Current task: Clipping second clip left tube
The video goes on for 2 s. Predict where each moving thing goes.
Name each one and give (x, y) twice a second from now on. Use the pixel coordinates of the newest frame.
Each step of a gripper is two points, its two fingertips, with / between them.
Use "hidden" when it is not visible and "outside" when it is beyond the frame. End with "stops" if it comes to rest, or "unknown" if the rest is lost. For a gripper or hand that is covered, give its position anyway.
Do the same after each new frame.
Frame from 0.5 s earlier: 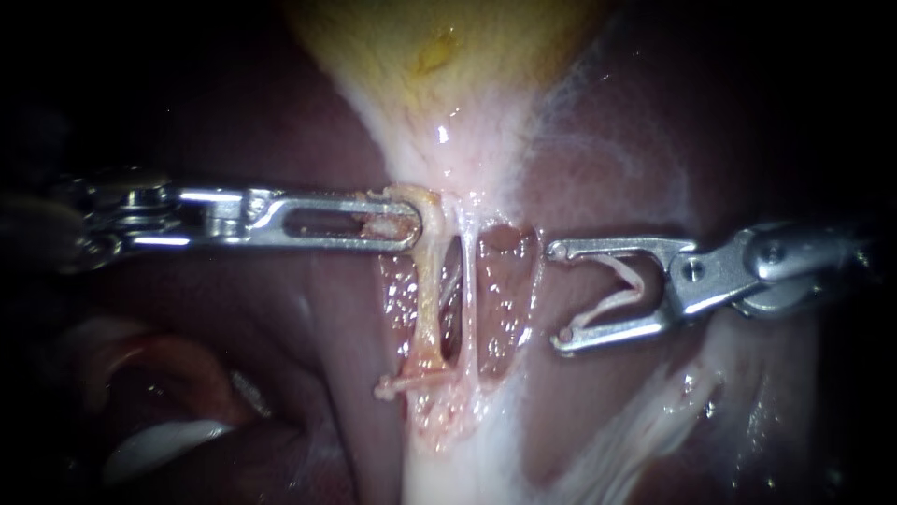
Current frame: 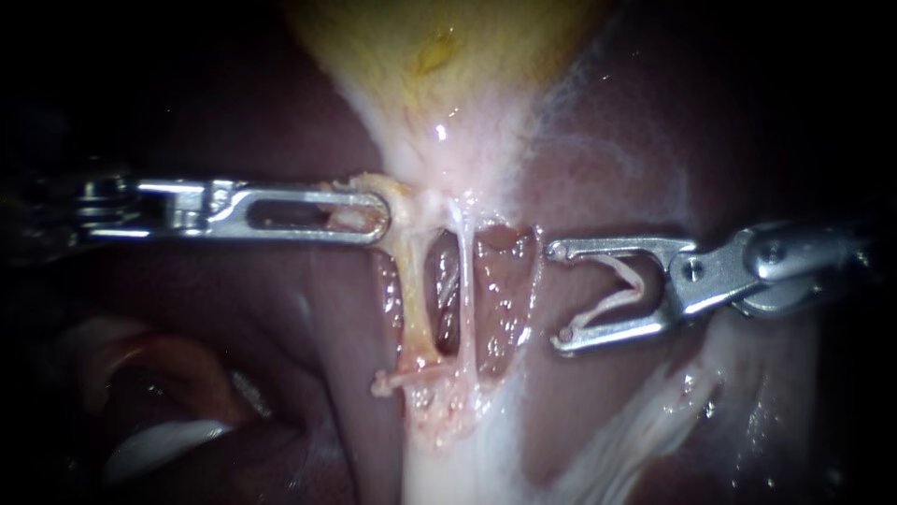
white V-shaped surgical clip: (607, 293) (604, 293) (507, 297) (443, 330) (423, 353)
left gripper (fenestrated forceps): (390, 219)/(385, 212) (367, 215)/(363, 208) (369, 215)/(364, 208) (375, 217)/(371, 210) (380, 217)/(376, 210)
right gripper (clip applier): (549, 250)/(556, 344) (547, 250)/(554, 345) (458, 260)/(458, 346) (408, 291)/(396, 374) (371, 324)/(374, 401)

